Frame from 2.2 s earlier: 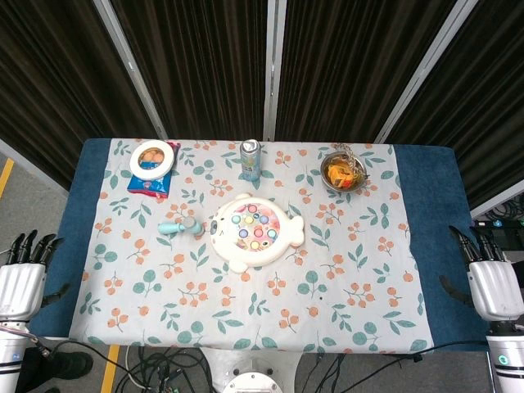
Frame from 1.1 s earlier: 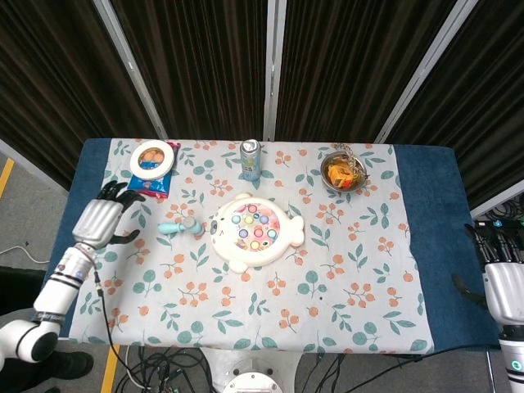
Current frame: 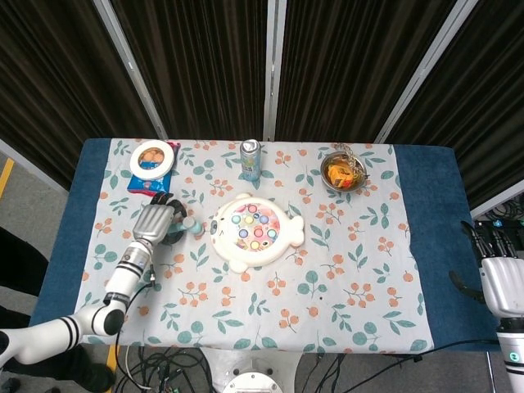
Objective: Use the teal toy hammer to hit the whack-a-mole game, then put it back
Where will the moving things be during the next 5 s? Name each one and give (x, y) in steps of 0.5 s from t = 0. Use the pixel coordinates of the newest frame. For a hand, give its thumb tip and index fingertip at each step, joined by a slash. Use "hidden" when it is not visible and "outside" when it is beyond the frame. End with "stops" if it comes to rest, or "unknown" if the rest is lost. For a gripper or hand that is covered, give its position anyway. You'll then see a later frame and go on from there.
teal toy hammer: (183, 228) (183, 228) (183, 228) (183, 228) (184, 228) (179, 219) (192, 219) (212, 226) (227, 224) (234, 224) (239, 226)
left robot hand: (183, 232)/(186, 215) (185, 233)/(188, 215) (187, 233)/(190, 215) (187, 233)/(189, 216) (188, 233)/(190, 217) (183, 223)/(183, 212) (195, 224)/(193, 213) (214, 231)/(213, 219) (229, 229)/(228, 219) (237, 229)/(235, 219) (242, 231)/(240, 221)
right robot hand: (450, 272)/(461, 221) (450, 272)/(462, 221) (451, 272)/(463, 222) (451, 272)/(463, 222) (452, 273)/(463, 222) (452, 273)/(463, 223) (454, 275)/(465, 225) (454, 275)/(466, 226) (455, 276)/(467, 226) stops

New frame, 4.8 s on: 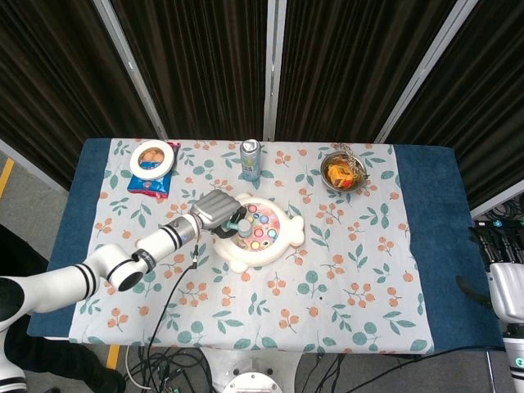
teal toy hammer: (233, 226) (247, 226) (249, 227) (221, 221) (188, 221) (184, 223) (185, 222) (183, 226) (181, 231) stops
left robot hand: (237, 231)/(235, 221) (249, 231)/(248, 221) (251, 232)/(250, 222) (223, 225)/(221, 216) (192, 226)/(188, 216) (187, 228)/(186, 216) (185, 232)/(187, 217) (182, 236)/(184, 220) (180, 237)/(181, 224) (180, 237)/(184, 222) (161, 227)/(167, 200)

